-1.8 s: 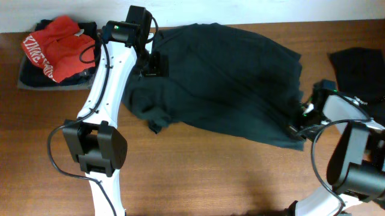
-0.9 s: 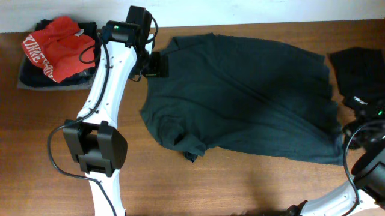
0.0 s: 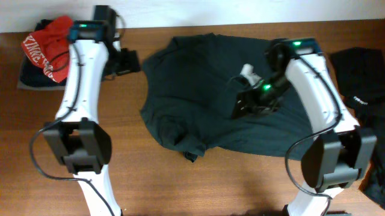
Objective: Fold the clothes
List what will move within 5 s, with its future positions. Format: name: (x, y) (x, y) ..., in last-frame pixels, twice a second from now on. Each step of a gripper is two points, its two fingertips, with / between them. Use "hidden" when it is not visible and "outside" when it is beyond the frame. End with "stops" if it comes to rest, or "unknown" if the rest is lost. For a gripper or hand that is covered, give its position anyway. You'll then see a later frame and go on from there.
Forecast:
dark green T-shirt: (242, 97) (242, 97) (242, 97) (242, 97) (242, 97) (242, 97) (242, 98) (237, 105) (234, 108) stops
robot's left gripper: (105, 80)/(134, 72) (92, 80)/(119, 68) (92, 79)/(119, 68) (92, 78)/(119, 67) (92, 78)/(119, 67) (92, 78)/(119, 66) (92, 78)/(119, 67) (92, 78)/(119, 66) (92, 78)/(119, 67) (108, 87)/(132, 78) (138, 77)/(166, 75)
robot's right gripper: (232, 117)/(245, 117) (191, 155)/(211, 137) (188, 157)/(202, 147) (184, 161)/(197, 154) (186, 156)/(198, 147) (194, 152)/(194, 152) (177, 150)/(177, 150) (167, 185)/(167, 185) (159, 192)/(177, 178) (205, 148)/(215, 145) (244, 107)/(272, 113)

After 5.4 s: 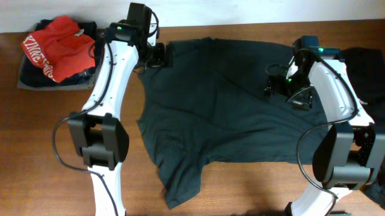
robot's left gripper: (144, 64)/(171, 62) (156, 80)/(174, 79) (165, 96)/(177, 96) (175, 100)/(175, 100) (174, 97)/(174, 97) (156, 94)/(156, 94) (154, 94)/(154, 94) (156, 63)/(177, 67) (159, 41)/(183, 44) (156, 43)/(177, 39) (165, 54)/(185, 48)
robot's right gripper: (265, 96)/(292, 106) (289, 121)/(289, 121) (310, 141)/(310, 142) (316, 158)/(316, 158) (321, 162)/(321, 162) (326, 160)/(326, 161) (327, 161)/(327, 161) (343, 129)/(353, 144) (320, 126)/(334, 143) (294, 119)/(315, 135) (288, 120)/(310, 136)

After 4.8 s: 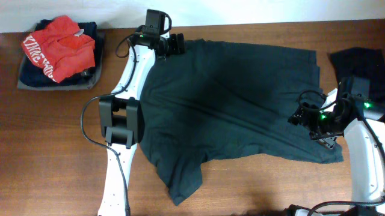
robot's left gripper: (165, 50)/(185, 45) (165, 52)/(185, 46) (169, 48)/(184, 43) (170, 50)/(184, 46) (173, 49)/(175, 49) (173, 40)/(173, 40) (169, 34)/(169, 34) (154, 38)/(177, 31) (144, 43)/(165, 32) (143, 51)/(163, 39) (138, 56)/(160, 45)

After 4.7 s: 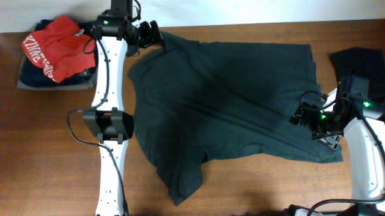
robot's left gripper: (139, 49)/(161, 37) (138, 58)/(160, 46) (136, 44)/(159, 33) (142, 29)/(162, 19) (138, 40)/(155, 34) (139, 48)/(154, 44) (139, 43)/(154, 42) (147, 42)/(162, 43) (155, 40)/(156, 40) (151, 21)/(151, 21) (158, 19)/(158, 19)
robot's right gripper: (290, 118)/(315, 136) (291, 112)/(316, 129) (292, 109)/(317, 126) (290, 116)/(316, 133) stops

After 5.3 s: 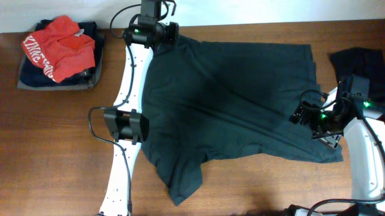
robot's left gripper: (172, 30)/(172, 30) (157, 49)/(157, 49) (153, 67)/(154, 67) (146, 56)/(172, 58) (161, 50)/(177, 53) (162, 57)/(177, 60) (169, 63)/(169, 63) (165, 65)/(165, 65) (167, 75)/(180, 76) (165, 76)/(188, 76) (167, 76)/(190, 77)
robot's right gripper: (290, 117)/(315, 135) (290, 117)/(315, 134) (291, 115)/(316, 132) (291, 114)/(316, 131) (290, 114)/(315, 131) (290, 114)/(315, 131) (290, 113)/(315, 130) (296, 95)/(319, 110) (298, 79)/(318, 94) (304, 41)/(320, 55) (296, 31)/(314, 42)

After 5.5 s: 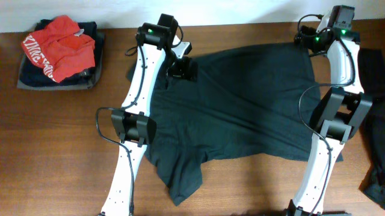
robot's left gripper: (173, 78)/(197, 79) (171, 77)/(195, 79) (171, 76)/(195, 79) (175, 76)/(191, 77) (164, 77)/(182, 77) (162, 69)/(181, 69) (174, 72)/(180, 72) (178, 74)/(178, 74) (170, 75)/(170, 75) (165, 73)/(165, 73) (162, 73)/(162, 73)
robot's right gripper: (295, 37)/(317, 45) (293, 43)/(314, 49) (290, 46)/(304, 48) (299, 49)/(303, 49) (304, 51)/(304, 51) (305, 50)/(305, 50) (305, 50)/(305, 50) (304, 54)/(304, 54) (316, 51)/(316, 51) (320, 53)/(320, 53) (317, 67)/(319, 67)

